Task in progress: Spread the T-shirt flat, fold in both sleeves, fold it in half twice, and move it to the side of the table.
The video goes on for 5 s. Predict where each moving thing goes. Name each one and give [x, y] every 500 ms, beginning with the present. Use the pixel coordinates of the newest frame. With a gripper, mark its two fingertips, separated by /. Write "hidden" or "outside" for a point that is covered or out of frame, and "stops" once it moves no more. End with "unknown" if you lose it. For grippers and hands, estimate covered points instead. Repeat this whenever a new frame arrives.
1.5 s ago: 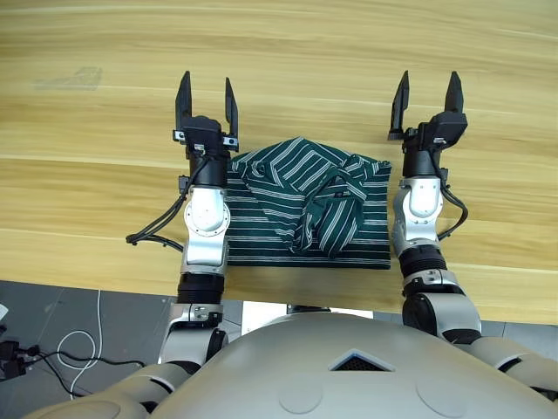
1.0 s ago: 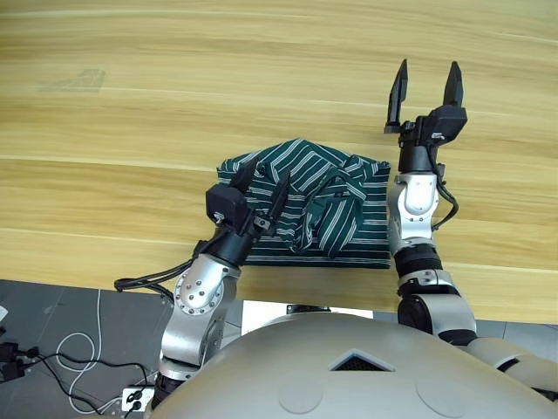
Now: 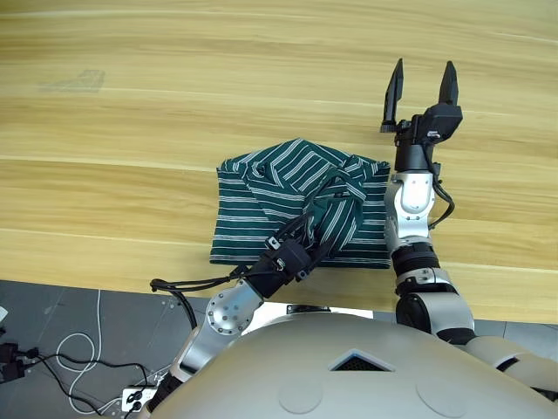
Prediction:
green striped T-shirt: [302, 208] [302, 208] [302, 208] [302, 208] [302, 206] [300, 201] [299, 198] [299, 196] [299, 197] [299, 197] [325, 111]
left gripper: [310, 212]/[333, 239] [308, 211]/[327, 230] [305, 209]/[320, 222] [306, 210]/[314, 216] [297, 167]/[303, 172] [274, 118]/[279, 125] [273, 103]/[279, 110] [276, 95]/[282, 104] [277, 101]/[282, 110] [263, 108]/[269, 116] outside
right gripper: [401, 58]/[450, 60] [400, 57]/[449, 59] [399, 57]/[448, 59] [399, 55]/[447, 57] [412, 41]/[463, 41] [358, 123]/[400, 99] [308, 208]/[341, 172] [308, 217]/[339, 184] [315, 201]/[334, 196] [339, 178]/[345, 175] outside

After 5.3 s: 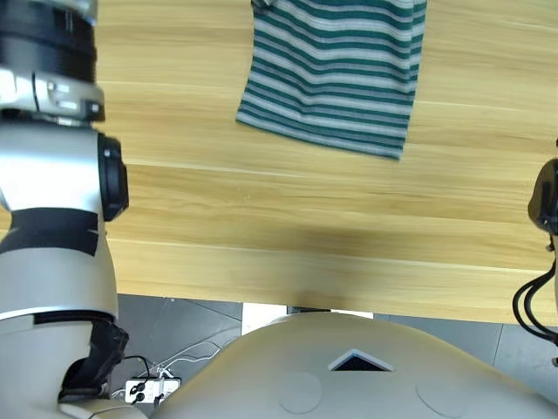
green striped T-shirt: [333, 44] [344, 22] [321, 87] [314, 147] [314, 148] [314, 146] [314, 146] [313, 146] [329, 155] [332, 171] [333, 174]
left gripper: outside outside [255, 127]/[256, 130] [281, 235]/[279, 240] [264, 220]/[261, 248] [240, 119]/[253, 149] [240, 116]/[254, 144] [245, 129]/[258, 156] [249, 131]/[260, 158] [248, 136]/[259, 162] [275, 91]/[284, 111]
right gripper: outside outside [380, 117]/[385, 107] [353, 268]/[352, 231] [363, 259]/[361, 202] [406, 168]/[429, 116] [423, 132]/[451, 77] [409, 147]/[431, 95] [425, 208]/[429, 159] [414, 240]/[408, 191] [395, 171]/[417, 100]

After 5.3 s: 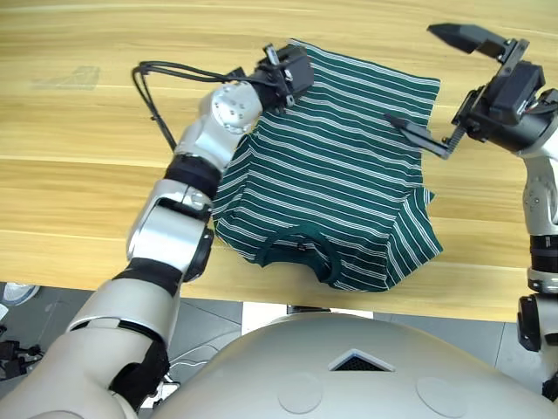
green striped T-shirt: [333, 173] [308, 160] [297, 156] [297, 157] [297, 158] [296, 158] [296, 158] [296, 158] [296, 158] [294, 156] [300, 155]
left gripper: [296, 57]/[303, 72] [271, 70]/[279, 86] [242, 104]/[249, 119] [210, 151]/[215, 163] [178, 198]/[182, 208] [173, 203]/[174, 212] [185, 183]/[181, 192] [180, 184]/[180, 189] [175, 182]/[176, 185] [172, 170]/[175, 173] [227, 186]/[232, 190]
right gripper: [384, 115]/[427, 29] [383, 93]/[440, 8] [397, 75]/[466, 0] [419, 60]/[500, 0] [442, 45]/[535, 0] [451, 41]/[547, 0] [443, 48]/[535, 0] [439, 51]/[529, 0] [435, 52]/[525, 0] [426, 57]/[512, 1] [422, 61]/[505, 6]

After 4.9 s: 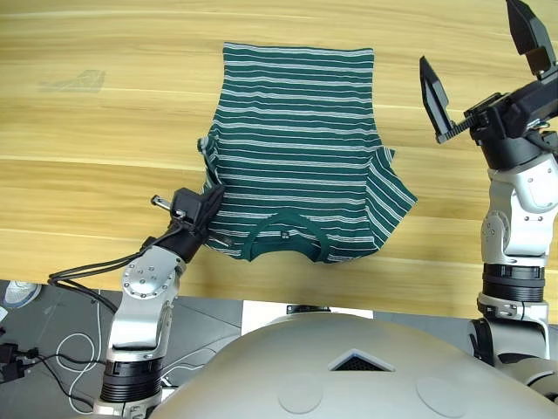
left gripper: [221, 185]/[224, 188] [254, 190]/[262, 202] [243, 179]/[259, 193] [98, 118]/[126, 117] [115, 126]/[141, 126] [126, 135]/[152, 136] [143, 144]/[167, 145] [154, 146]/[177, 148] [165, 150]/[188, 152] [179, 154]/[202, 157] [189, 156]/[211, 160]
right gripper: [422, 57]/[507, 0] [421, 78]/[497, 28] [422, 111]/[482, 75] [420, 179]/[447, 182] [388, 199]/[417, 197] [383, 200]/[403, 198] [383, 192]/[395, 190] [375, 179]/[386, 176] [355, 192]/[365, 187] [350, 194]/[360, 187] [333, 202]/[351, 185]

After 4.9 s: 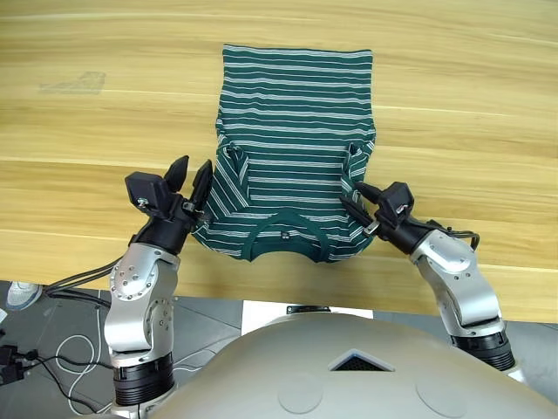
green striped T-shirt: [292, 155] [292, 155] [292, 155] [292, 155] [292, 155] [293, 155] [296, 155] [299, 155] [303, 158] [310, 166] [312, 169]
left gripper: [187, 155]/[210, 160] [193, 156]/[215, 160] [198, 149]/[219, 154] [193, 148]/[215, 153] [190, 149]/[213, 154] [192, 151]/[215, 156] [195, 152]/[218, 157] [198, 153]/[221, 157] [181, 145]/[206, 152] [136, 124]/[165, 137] [140, 140]/[161, 158]
right gripper: [340, 197]/[355, 182] [316, 212]/[345, 188] [329, 188]/[363, 161] [350, 210]/[383, 180] [362, 228]/[387, 202] [363, 232]/[376, 215] [372, 231]/[381, 219] [382, 231]/[387, 222] [393, 229]/[399, 215] [406, 227]/[424, 191] [425, 180]/[467, 125]

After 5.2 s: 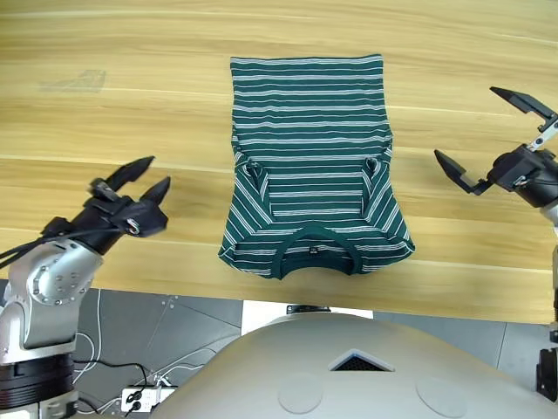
green striped T-shirt: [312, 169] [312, 169] [312, 169] [312, 169] [312, 169] [313, 171] [314, 182] [299, 192] [297, 172] [295, 152] [292, 151]
left gripper: [154, 156]/[169, 176] [220, 223]/[217, 235] [242, 233]/[237, 244] [242, 234]/[238, 243] [242, 235]/[239, 241] [238, 236]/[236, 240] [214, 239]/[212, 245] [180, 248]/[177, 256] [182, 191]/[180, 201] [205, 112]/[205, 120] [206, 103]/[207, 110]
right gripper: [434, 149]/[490, 87] [405, 189]/[406, 223] [399, 204]/[401, 238] [396, 216]/[398, 240] [392, 228]/[395, 241] [396, 241]/[398, 243] [420, 258]/[420, 249] [430, 256]/[432, 245] [425, 180]/[427, 169] [392, 110]/[394, 101] [390, 126]/[391, 119]

